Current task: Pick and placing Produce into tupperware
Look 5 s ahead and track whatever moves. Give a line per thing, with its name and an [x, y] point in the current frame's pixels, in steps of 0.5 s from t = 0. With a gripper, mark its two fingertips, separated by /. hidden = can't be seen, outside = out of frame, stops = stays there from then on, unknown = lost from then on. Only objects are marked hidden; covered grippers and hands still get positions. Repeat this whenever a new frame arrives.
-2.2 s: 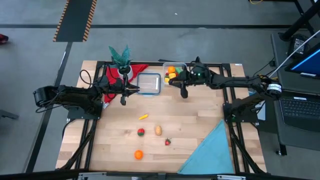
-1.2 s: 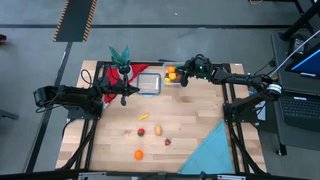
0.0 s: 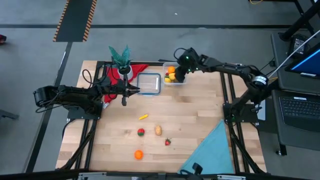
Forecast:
robot's left gripper: [140, 89]/[140, 91] [140, 89]/[140, 91] [140, 89]/[140, 91] [140, 89]/[140, 91] [140, 88]/[140, 92] [140, 90]/[140, 93] [142, 104]/[141, 106] [141, 114]/[141, 114] [139, 121]/[139, 123] [137, 127]/[136, 128] [137, 125]/[136, 127]
robot's right gripper: [175, 71]/[177, 69] [176, 72]/[177, 70] [177, 75]/[178, 73] [177, 76]/[180, 73] [176, 77]/[179, 73] [173, 90]/[174, 84] [175, 112]/[174, 105] [178, 122]/[176, 116] [170, 136]/[169, 129] [163, 149]/[161, 142] [162, 150]/[160, 143]

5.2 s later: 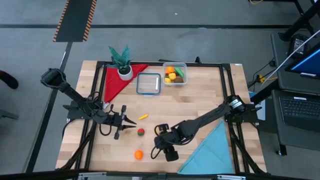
robot's right gripper: [162, 149]/[160, 142] [164, 146]/[162, 138] [170, 145]/[167, 136] [169, 146]/[166, 137] [169, 146]/[166, 138] [168, 146]/[165, 138] [168, 145]/[167, 140] [166, 145]/[165, 140] [163, 140]/[162, 135] [167, 125]/[166, 120] [173, 119]/[173, 114]

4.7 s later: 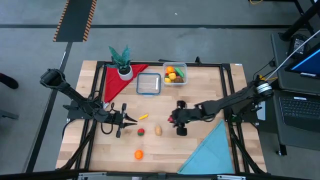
red toy strawberry: [171, 119] [177, 111] [179, 109] [179, 100] [182, 91] [185, 83] [185, 78] [185, 73] [182, 67] [181, 69] hidden
robot's left gripper: [138, 122]/[138, 124] [139, 120]/[139, 121] [140, 115]/[140, 117] [141, 108]/[141, 110] [142, 104]/[142, 105] stops
robot's right gripper: [170, 122]/[170, 117] [174, 115]/[174, 110] [176, 113]/[176, 108] [176, 102]/[177, 98] [182, 88]/[185, 85] [182, 83]/[185, 81] [185, 74]/[188, 72] [182, 74]/[186, 72] [179, 68]/[182, 66] [179, 70]/[182, 68] [177, 75]/[180, 72]

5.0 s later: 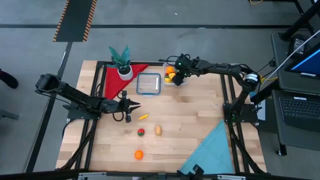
robot's left gripper: [141, 104]/[141, 106] [141, 104]/[141, 106] [140, 104]/[141, 106] [140, 104]/[141, 107] [138, 108]/[138, 111] [138, 111]/[137, 114] [137, 111]/[137, 114] [137, 111]/[137, 114] [141, 113]/[141, 116] [142, 116]/[142, 119] [142, 117]/[142, 120]
robot's right gripper: [177, 75]/[180, 72] [176, 77]/[179, 73] [175, 76]/[178, 72] [174, 76]/[177, 72] [169, 84]/[172, 79] [169, 105]/[171, 99] stops

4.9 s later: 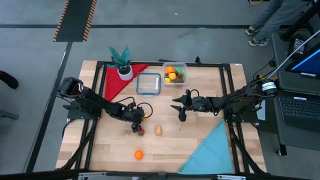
small yellow toy banana: [143, 117] [143, 117] [143, 118] [142, 108] [139, 106] [138, 106] [137, 106] [139, 106] [146, 107] stops
robot's left gripper: [142, 117]/[142, 120] [142, 118]/[142, 118] [141, 118]/[141, 118] [141, 109]/[141, 109] [141, 107]/[141, 107] [139, 107]/[139, 107] [138, 107]/[138, 107] [142, 106]/[142, 106] [147, 107]/[147, 107] stops
robot's right gripper: [171, 106]/[172, 101] [171, 106]/[172, 101] [171, 106]/[172, 101] [171, 108]/[172, 103] [170, 108]/[172, 102] [170, 107]/[171, 102] [168, 106]/[168, 99] [158, 110]/[159, 103] [148, 110]/[148, 104] [148, 111]/[147, 104] [144, 109]/[144, 103]

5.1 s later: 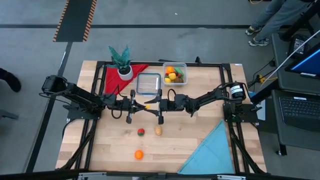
small yellow toy banana: [146, 107] [146, 107] [146, 107] [147, 104] [149, 101] [150, 96] [163, 95] [177, 92] [190, 87] [193, 80] [190, 80]
robot's right gripper: [144, 109]/[144, 103] [144, 107]/[144, 106] [144, 107]/[144, 106] [144, 106]/[144, 106] [147, 101]/[147, 101] [148, 96]/[148, 96] [154, 96]/[154, 96] [176, 94]/[176, 93] [185, 87]/[185, 86] [190, 80]/[191, 79] [186, 79]/[187, 79]

